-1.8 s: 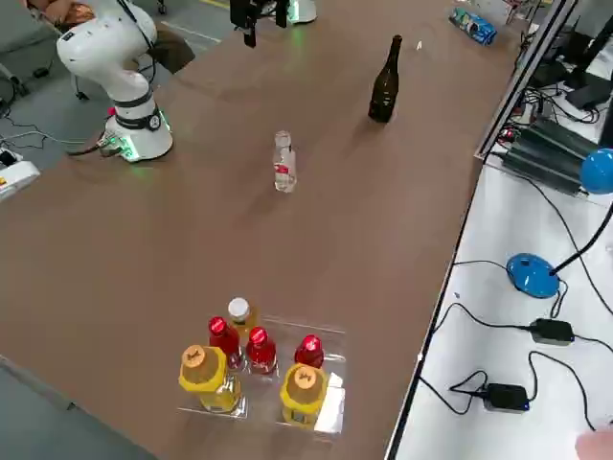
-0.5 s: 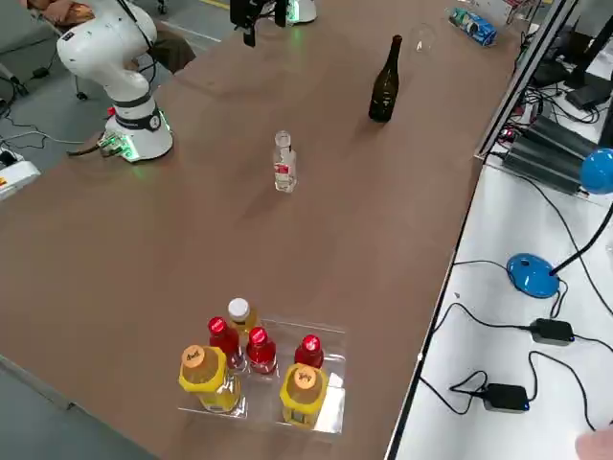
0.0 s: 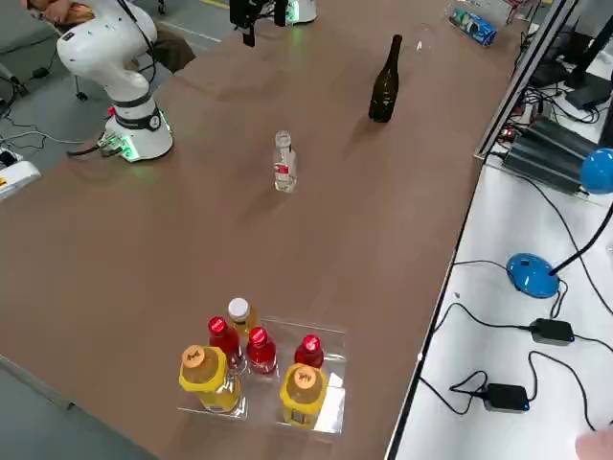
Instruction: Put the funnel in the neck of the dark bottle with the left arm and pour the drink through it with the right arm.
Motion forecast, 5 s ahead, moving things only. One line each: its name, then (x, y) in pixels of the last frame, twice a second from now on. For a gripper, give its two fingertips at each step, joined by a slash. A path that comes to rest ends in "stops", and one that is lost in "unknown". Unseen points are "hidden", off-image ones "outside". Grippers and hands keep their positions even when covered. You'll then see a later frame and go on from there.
clear funnel: (422, 38) (422, 38) (423, 38) (424, 36) (424, 35) hidden hidden hidden (405, 2) stops
left gripper: (250, 46)/(281, 26) (249, 47)/(280, 26) (249, 47)/(280, 27) (249, 48)/(280, 28) (248, 55)/(277, 34) (245, 71)/(272, 47) (243, 94)/(262, 69) (245, 149)/(239, 125) (262, 182)/(250, 156) (274, 193)/(257, 167) (282, 190)/(262, 165)
right gripper: outside outside (423, 33)/(441, 24) (424, 30)/(436, 25) (425, 29)/(433, 25) outside outside outside outside outside (410, 2)/(415, 1)

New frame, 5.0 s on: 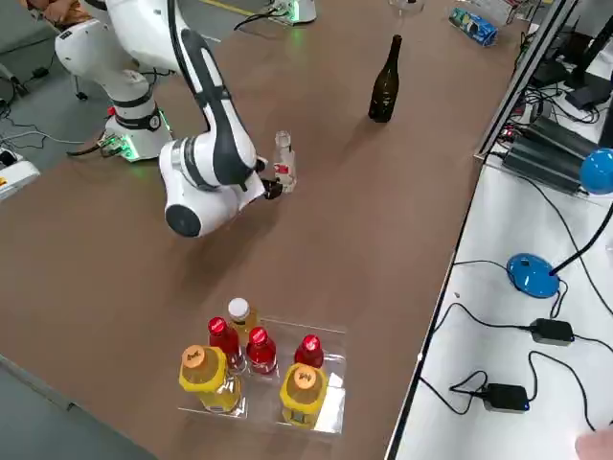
clear plastic bottle with red label: (284, 164) (284, 164) (284, 164) (284, 164) (284, 164) (284, 164) (284, 164) (287, 160) (292, 154) (296, 148) (305, 127)
left gripper: (282, 190)/(262, 165) (288, 193)/(263, 173) (293, 194)/(265, 177) (296, 192)/(267, 177) (300, 185)/(271, 172) (300, 181)/(273, 170) (300, 176)/(274, 168) (302, 172)/(277, 164) (304, 167)/(281, 159) (307, 162)/(285, 153) (313, 141)/(293, 130)
right gripper: (410, 2)/(415, 1) (409, 3)/(414, 2) (409, 4)/(414, 3) (410, 4)/(415, 3) (411, 8)/(416, 7) outside outside outside outside (418, 12)/(422, 7) (414, 21)/(414, 14)

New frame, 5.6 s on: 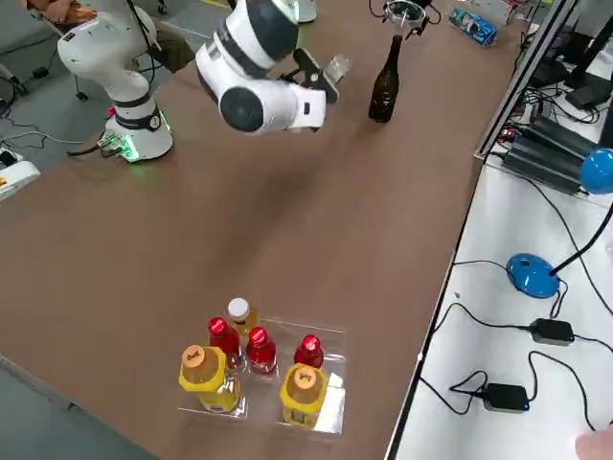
clear plastic bottle with red label: (319, 89) (333, 58) (340, 24) (338, 3) (331, 1) hidden hidden hidden hidden hidden hidden
left gripper: (323, 103)/(307, 88) (334, 75)/(322, 53) (340, 39)/(331, 20) (340, 12)/(332, 0) (337, 7)/(330, 0) outside outside outside outside outside outside
right gripper: (406, 37)/(397, 29) (408, 33)/(393, 20) (409, 33)/(389, 19) (407, 35)/(387, 22) (406, 37)/(385, 25) (404, 37)/(387, 29) (401, 36)/(389, 33) stops

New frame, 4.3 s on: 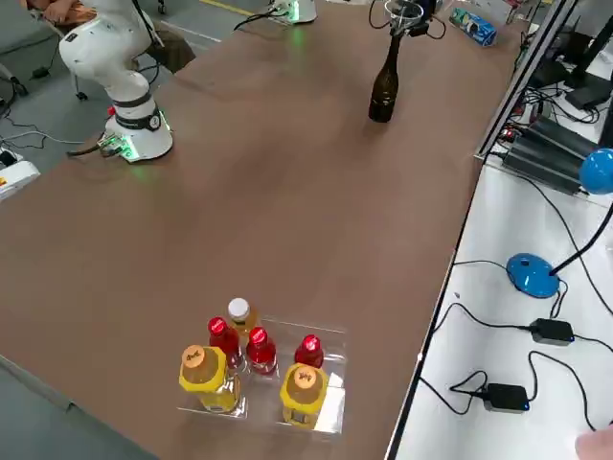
clear plastic bottle with red label: hidden hidden hidden hidden hidden hidden hidden hidden (402, 7) (403, 18) (403, 29)

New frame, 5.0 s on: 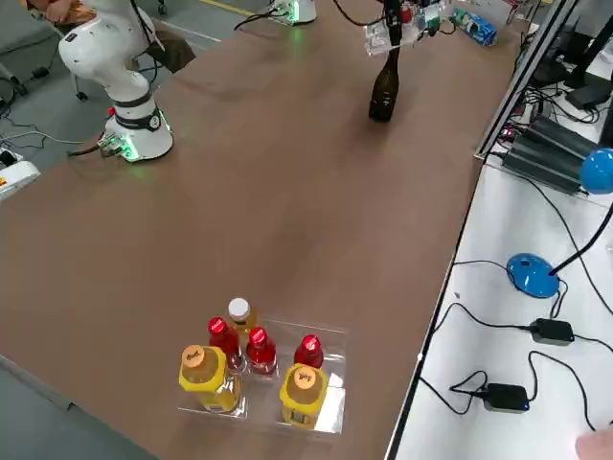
clear plastic bottle with red label: (403, 29) (379, 53) (355, 77) (331, 102) (310, 139) (301, 150) (291, 160) (283, 169) stops
left gripper: (396, 45)/(394, 20) (378, 69)/(369, 47) (360, 94)/(345, 74) (343, 118)/(320, 102) (323, 155)/(300, 145) (313, 165)/(290, 155) (302, 174)/(280, 165) (294, 182)/(272, 174) (293, 183)/(271, 175) (292, 186)/(269, 175) (291, 191)/(266, 176)

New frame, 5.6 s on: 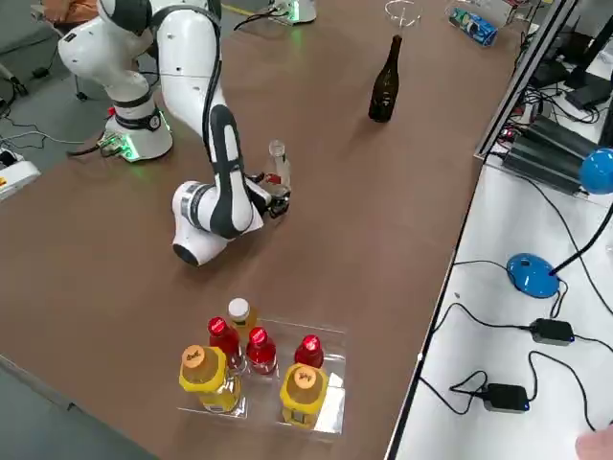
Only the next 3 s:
left gripper: (289, 197)/(262, 176) (283, 197)/(261, 173) (277, 197)/(259, 171) (271, 164)/(258, 139) (264, 131)/(257, 108) (259, 97)/(269, 75) (254, 63)/(282, 41)

